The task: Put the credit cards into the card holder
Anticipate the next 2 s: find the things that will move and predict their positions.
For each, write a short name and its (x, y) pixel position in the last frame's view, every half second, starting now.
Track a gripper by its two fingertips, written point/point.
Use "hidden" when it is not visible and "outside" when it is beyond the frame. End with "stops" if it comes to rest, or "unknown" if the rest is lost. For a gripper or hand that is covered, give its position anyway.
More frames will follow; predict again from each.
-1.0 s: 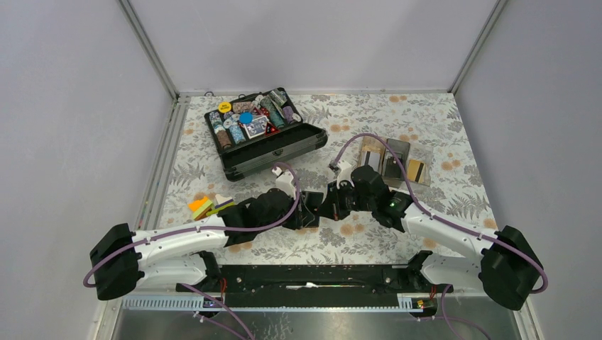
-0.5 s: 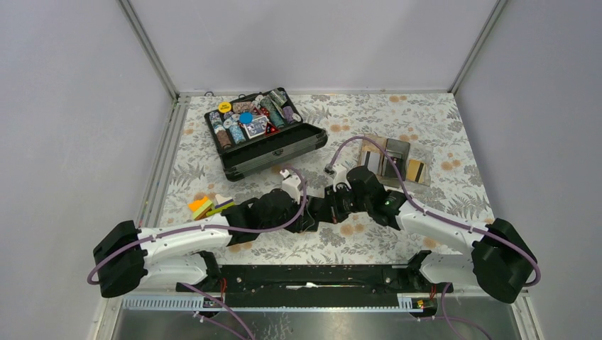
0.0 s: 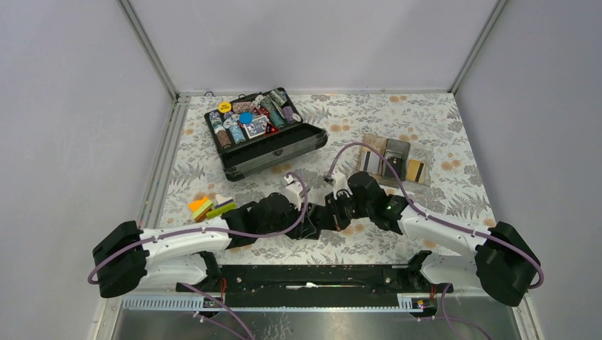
robot's right gripper: (317, 225)/(317, 225) (317, 229)/(317, 229) (317, 230)/(317, 230) (318, 210)/(332, 200) (344, 191)/(366, 189)

